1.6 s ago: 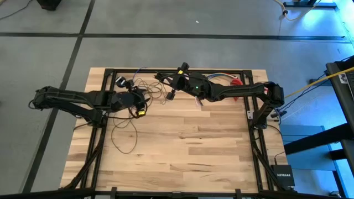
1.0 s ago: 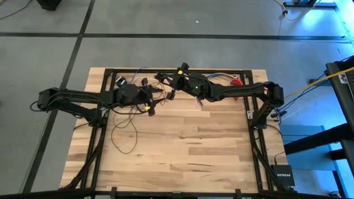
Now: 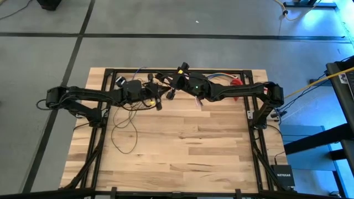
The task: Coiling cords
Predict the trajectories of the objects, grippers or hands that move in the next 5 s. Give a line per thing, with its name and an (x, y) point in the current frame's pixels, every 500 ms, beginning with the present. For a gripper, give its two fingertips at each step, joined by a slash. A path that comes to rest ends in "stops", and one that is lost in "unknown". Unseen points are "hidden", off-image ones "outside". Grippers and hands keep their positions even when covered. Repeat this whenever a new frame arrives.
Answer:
black power adapter with cord: (160, 78) (160, 81) (159, 83) (159, 85) (159, 87) (160, 90) (160, 93) stops
robot's left gripper: (171, 89)/(171, 89) (167, 84)/(167, 85) (166, 86)/(166, 87) (163, 84)/(164, 87) (160, 86)/(160, 86) (152, 88)/(154, 92) (147, 89)/(147, 94) (149, 100)/(149, 104) (151, 98)/(151, 102) (153, 98)/(153, 101) (155, 99)/(155, 99)
robot's right gripper: (162, 74)/(163, 74) (162, 79)/(162, 79) (162, 82)/(162, 82) (162, 84)/(162, 84) (162, 85)/(162, 85) (162, 85)/(162, 85) (161, 89)/(161, 89) (161, 91)/(161, 90) stops

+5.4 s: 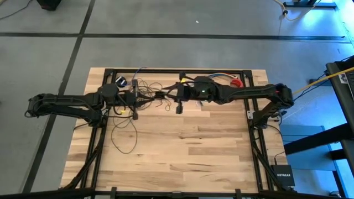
black power adapter with cord: (160, 95) (159, 96) (158, 98) (157, 102) (156, 112) (157, 111) (157, 110) (157, 110) (157, 110) (157, 110) (157, 107)
robot's left gripper: (154, 99)/(154, 99) (152, 99)/(152, 99) (152, 101)/(152, 101) (152, 104)/(152, 104) (149, 113)/(149, 113) (150, 112)/(150, 112) (151, 111)/(151, 111) (151, 111)/(151, 111) (151, 111)/(151, 111) (151, 111)/(151, 111) (151, 108)/(151, 109)
robot's right gripper: (161, 94)/(162, 90) (177, 111)/(177, 104) (168, 109)/(168, 104) (167, 107)/(167, 107) (163, 104)/(163, 104) (163, 104)/(163, 103) (170, 102)/(170, 95) (166, 106)/(166, 101) (164, 111)/(163, 106) (162, 108)/(162, 105) (162, 105)/(162, 105)

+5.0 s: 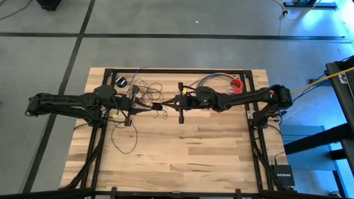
black power adapter with cord: (157, 107) (158, 106) (159, 98) (158, 98) (158, 98) (158, 98) (160, 98) (158, 98) (157, 97) (155, 91) (154, 92)
robot's left gripper: (151, 108)/(151, 109) (151, 98)/(151, 103) (149, 99)/(149, 104) (154, 100)/(154, 105) (154, 98)/(154, 103) (155, 97)/(155, 102) (157, 100)/(157, 101) (152, 99)/(152, 99) (152, 99)/(152, 99) (150, 92)/(150, 92) (149, 94)/(149, 94)
robot's right gripper: (162, 105)/(162, 105) (162, 101)/(162, 101) (164, 96)/(164, 96) (163, 95)/(163, 95) (163, 95)/(163, 95) (163, 96)/(163, 96) (162, 95)/(162, 94) (175, 95)/(177, 89) (178, 102)/(180, 95) (177, 100)/(179, 93) (173, 98)/(174, 90)

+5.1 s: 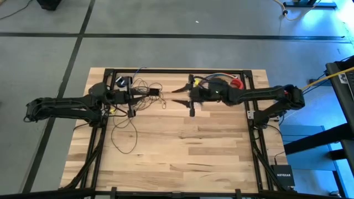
black power adapter with cord: (154, 92) (154, 101) (154, 105) (153, 109) (153, 111) (155, 108) (159, 101) (160, 100) (159, 98) (158, 95) (160, 85)
robot's left gripper: (149, 95)/(149, 95) (148, 102)/(148, 102) (148, 106)/(148, 106) (147, 111)/(147, 111) (147, 111)/(147, 111) (148, 110)/(148, 110) (154, 103)/(154, 103) (155, 102)/(155, 102) (155, 101)/(155, 101) (155, 101)/(155, 101) (153, 94)/(154, 100)
robot's right gripper: (172, 100)/(172, 92) (169, 114)/(167, 107) (164, 115)/(162, 108) (166, 109)/(165, 102) (165, 102)/(165, 95) (164, 101)/(164, 94) (164, 98)/(164, 91) (161, 97)/(162, 90) (160, 97)/(160, 91) (159, 95)/(159, 95) (164, 84)/(164, 83)

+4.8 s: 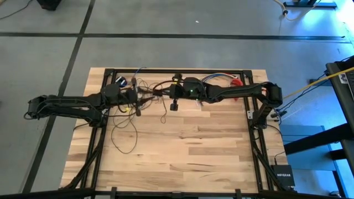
black power adapter with cord: (158, 93) (162, 76) (160, 79) (158, 80) (157, 82) (156, 83) (155, 84) (156, 86) (163, 92) (171, 98) (173, 90)
robot's left gripper: (154, 94)/(155, 97) (157, 100)/(158, 105) (165, 97)/(166, 102) (166, 99)/(166, 99) (163, 91)/(164, 91) (166, 95)/(166, 95) (166, 91)/(166, 91) (167, 93)/(167, 93) (165, 92)/(165, 92) (161, 88)/(161, 88) (158, 92)/(158, 92)
robot's right gripper: (160, 91)/(160, 91) (166, 74)/(166, 74) (165, 76)/(165, 76) (163, 77)/(163, 77) (161, 80)/(161, 80) (160, 81)/(160, 80) (159, 82)/(159, 82) (159, 82)/(160, 82) (168, 89)/(168, 89) (174, 96)/(174, 96) (176, 88)/(176, 88)

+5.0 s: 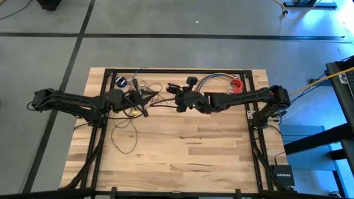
black power adapter with cord: (173, 90) (171, 90) (170, 90) (170, 90) (168, 99) (161, 104) (164, 97) (170, 88) (166, 88) (163, 87) (159, 87)
robot's left gripper: (158, 92)/(158, 92) (163, 102)/(164, 107) (174, 100)/(175, 105) (179, 100)/(180, 103) (171, 90)/(171, 90) (166, 86)/(167, 86) (159, 85)/(159, 86) (156, 89)/(156, 89) (165, 93)/(165, 94) (169, 94)/(169, 94) (166, 92)/(166, 92)
robot's right gripper: (176, 88)/(176, 88) (174, 87)/(174, 87) (175, 87)/(175, 87) (174, 88)/(174, 87) (173, 95)/(173, 95) (165, 100)/(165, 100) (175, 92)/(175, 92) (174, 85)/(174, 85) (165, 83)/(165, 83) (163, 82)/(163, 82) (164, 85)/(164, 85)

